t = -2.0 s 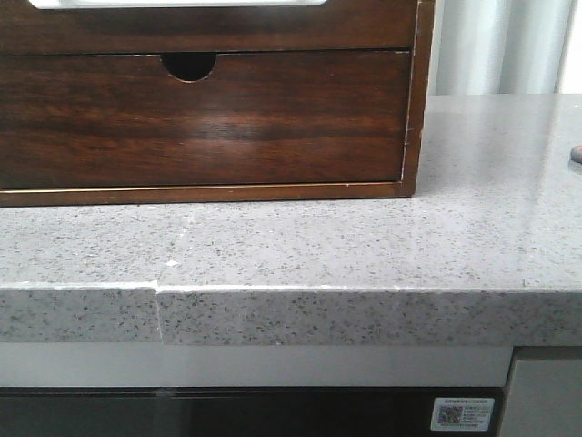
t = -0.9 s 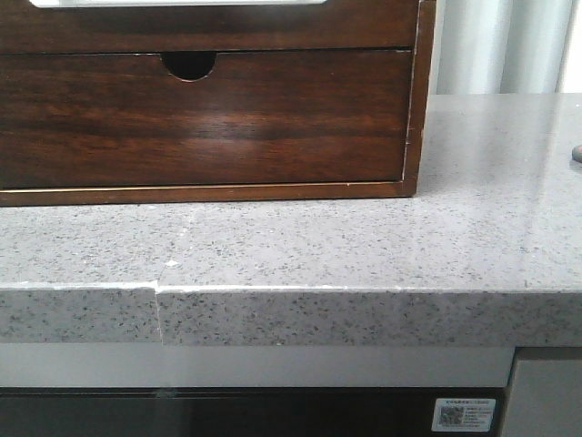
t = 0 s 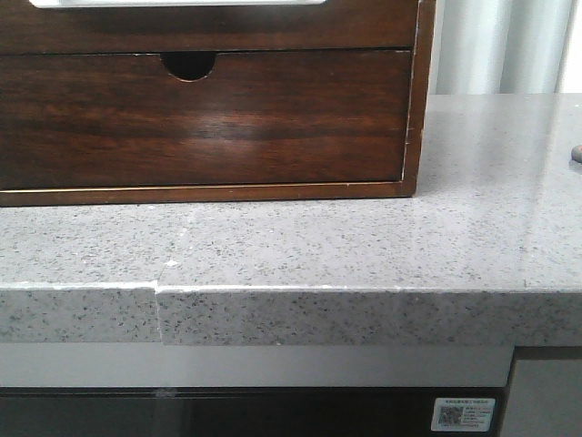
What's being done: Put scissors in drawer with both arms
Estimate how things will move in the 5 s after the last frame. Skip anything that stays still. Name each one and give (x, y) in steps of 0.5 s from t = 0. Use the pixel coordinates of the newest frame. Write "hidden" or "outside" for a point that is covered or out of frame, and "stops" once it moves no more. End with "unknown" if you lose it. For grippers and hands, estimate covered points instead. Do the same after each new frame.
dark wooden drawer with white handle: (207, 24) (207, 24) (207, 24) (207, 24) (207, 24) (207, 24) (207, 24) (207, 24) (215, 29) (229, 37) (242, 46)

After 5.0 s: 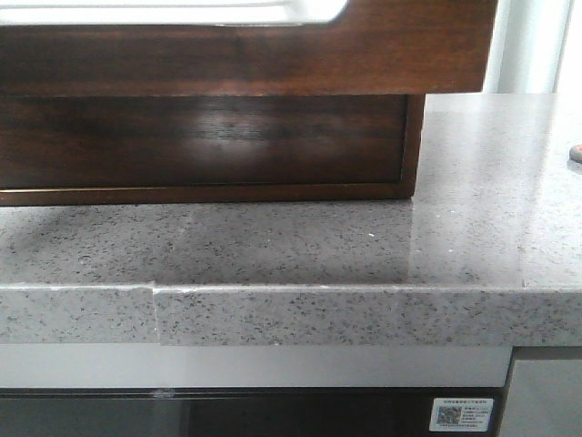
scissors with grey and orange handles: (577, 154) (577, 154) (577, 154) (577, 154) (577, 154) (577, 154) (577, 154) (580, 140) hidden hidden hidden

